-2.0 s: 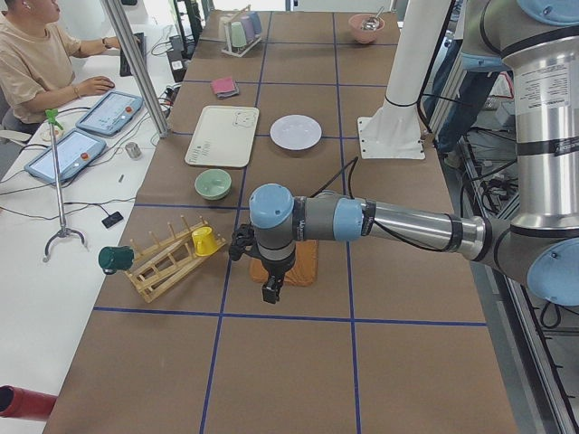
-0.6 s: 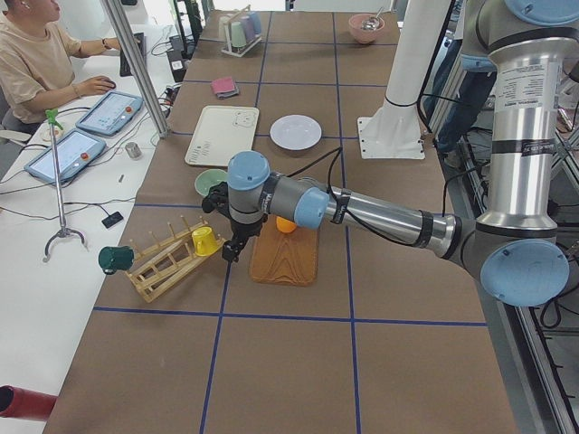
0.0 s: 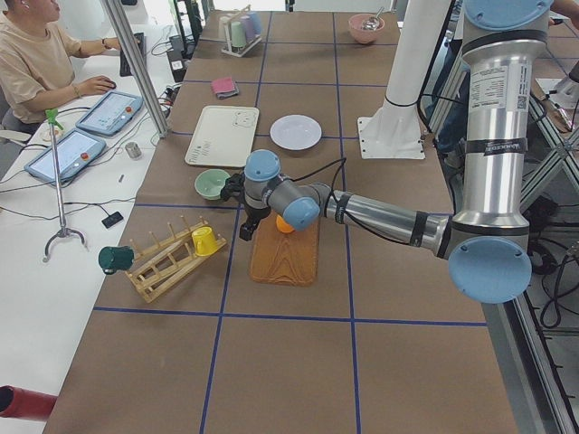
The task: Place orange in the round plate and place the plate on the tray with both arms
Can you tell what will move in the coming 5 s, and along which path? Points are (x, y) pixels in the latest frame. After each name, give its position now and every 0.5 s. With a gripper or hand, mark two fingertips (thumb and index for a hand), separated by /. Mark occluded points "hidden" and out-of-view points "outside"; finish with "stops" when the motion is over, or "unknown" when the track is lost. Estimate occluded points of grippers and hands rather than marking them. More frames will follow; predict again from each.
orange: (287, 222) (287, 222) (287, 222) (287, 221) (287, 220) (283, 195) (283, 158) (287, 133) (294, 129) stops
robot's left gripper: (249, 238)/(263, 217) (267, 227)/(276, 207) (277, 230)/(285, 210) (282, 231)/(289, 211) (283, 230)/(290, 211) (282, 204)/(288, 188) (281, 158)/(284, 144) (285, 135)/(286, 123) (294, 136)/(295, 124) (294, 134)/(296, 122) (281, 138)/(289, 125)

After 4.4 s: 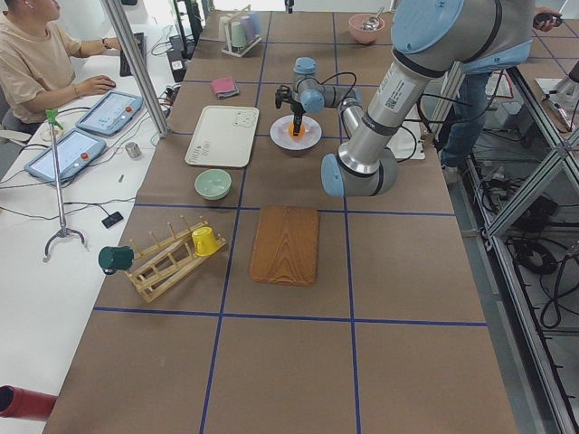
robot's left gripper: (295, 135)/(296, 123) (284, 135)/(291, 122) (258, 174)/(274, 160) (243, 235)/(258, 214) (250, 285)/(259, 255) (258, 301)/(266, 269) stops
robot's right gripper: (291, 15)/(287, 8) (285, 18)/(282, 12) (280, 31)/(280, 26) (286, 50)/(288, 49) (298, 62)/(303, 62) (312, 83)/(319, 85) (311, 105)/(321, 107) (304, 114)/(314, 116) (295, 119)/(304, 121) (293, 125)/(302, 126) (295, 126)/(298, 127)

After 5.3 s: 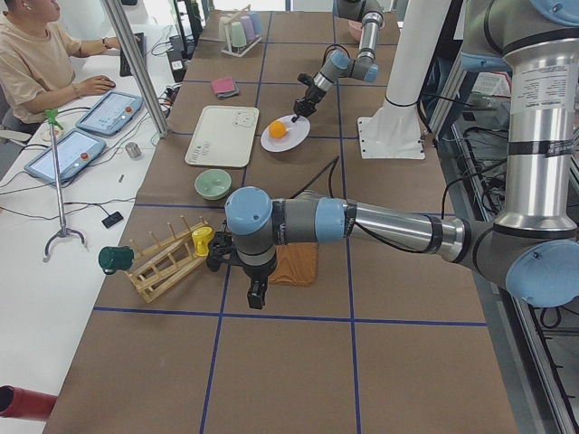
orange: (278, 129) (267, 125) (250, 126) (232, 128) (214, 129) (216, 129) (219, 131) stops
white round plate: (285, 133) (275, 124) (258, 125) (240, 127) (222, 129) stops
robot's right gripper: (292, 123)/(295, 123) (282, 110)/(283, 111) (270, 99)/(270, 99) (245, 109)/(246, 110) (233, 114)/(234, 115) (237, 113)/(243, 116) (248, 110)/(254, 106) (254, 78)/(256, 70) (263, 45)/(261, 36) (280, 23)/(273, 14) (294, 7)/outside

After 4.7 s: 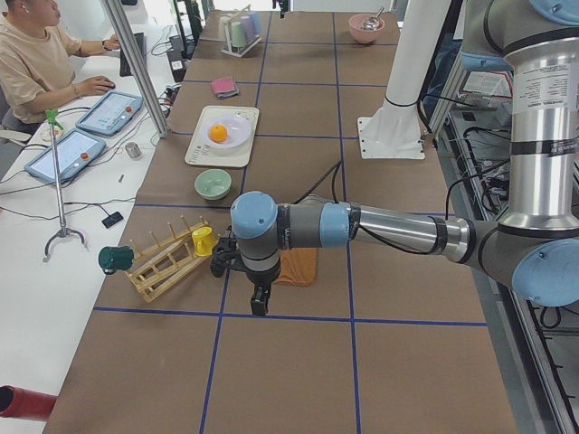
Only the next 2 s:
human hand on the left: (105, 80)/(115, 84) (101, 77)/(109, 77) (97, 75)/(102, 70) (81, 81)/(85, 77) (50, 99)/(55, 101)
human hand on the right: (118, 45)/(122, 42) (116, 45)/(121, 42) (114, 44)/(119, 42) (105, 50)/(111, 49) (86, 66)/(92, 64)
robot's right gripper: (287, 15)/(279, 6) (297, 5)/outside stops

